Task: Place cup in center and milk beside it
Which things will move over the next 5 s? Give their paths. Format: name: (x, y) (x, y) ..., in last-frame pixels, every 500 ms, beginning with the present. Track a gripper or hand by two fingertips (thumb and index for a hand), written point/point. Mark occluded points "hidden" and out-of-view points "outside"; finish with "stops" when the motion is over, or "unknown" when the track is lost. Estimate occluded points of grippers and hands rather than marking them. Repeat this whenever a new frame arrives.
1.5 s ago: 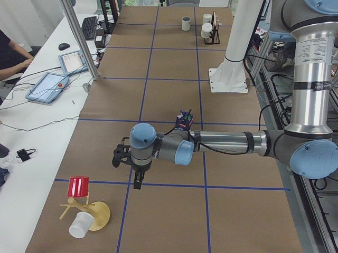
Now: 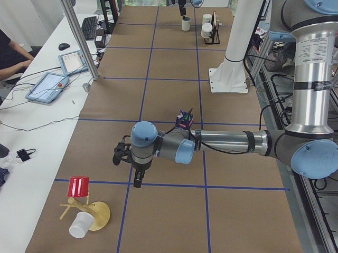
white mug: (186, 24) (186, 24) (177, 25) (167, 26) (156, 38) (146, 54) (145, 61) (146, 65) (148, 69) stops
left gripper: (137, 188)/(138, 186) (137, 188)/(138, 186) (137, 188)/(138, 186) (137, 188)/(138, 186) (135, 185)/(137, 182) (133, 180)/(135, 178) (132, 175)/(133, 173) (130, 170)/(132, 168) (129, 165)/(131, 163) (142, 150)/(143, 148) (159, 132)/(161, 130)
right gripper: (183, 16)/(185, 16) (182, 19)/(184, 19) (173, 19)/(175, 19) (164, 20)/(165, 20) (154, 32)/(155, 31) (145, 48)/(145, 47) (143, 54)/(143, 52) (143, 56)/(144, 54) (144, 58)/(144, 56) (144, 53)/(144, 51) (143, 44)/(144, 43)

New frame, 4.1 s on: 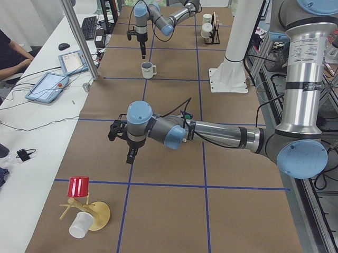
blue and white milk carton: (184, 126) (184, 126) (184, 126) (184, 126) (184, 126) (184, 126) (184, 126) (179, 119) (168, 102) (159, 85) (153, 77)
left gripper: (129, 164)/(130, 162) (146, 146)/(148, 144) (163, 127)/(165, 126) (177, 114)/(179, 113) (180, 116)/(181, 114) (182, 119)/(184, 116) (183, 120)/(185, 116) (178, 113)/(180, 109) (166, 95)/(168, 92) (157, 77)/(158, 74) (151, 70)/(153, 67)
right gripper: (144, 59)/(144, 57) (143, 50)/(144, 49) (143, 42)/(144, 41) (143, 36)/(144, 35) (144, 36)/(145, 35) (145, 36)/(145, 34) (145, 35)/(146, 34) (145, 34)/(146, 33) (145, 33)/(146, 32) (147, 32)/(147, 31) (148, 32)/(148, 31)

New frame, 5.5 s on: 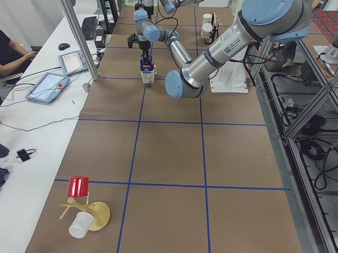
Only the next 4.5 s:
left gripper: (146, 63)/(147, 61) (146, 67)/(147, 65) (145, 71)/(146, 69) (141, 91)/(142, 88) (137, 120)/(138, 118) (137, 144)/(140, 142) (136, 168)/(141, 166) (137, 183)/(142, 182) (139, 186)/(144, 184) (139, 187)/(145, 186)
right gripper: (148, 31)/(149, 30) (149, 31)/(149, 30) (149, 31)/(149, 30) (150, 27)/(151, 26) (152, 23)/(153, 22) outside outside outside outside outside
human hand on the left: (34, 52)/(37, 53) (32, 55)/(36, 57) (30, 58)/(34, 60) stops

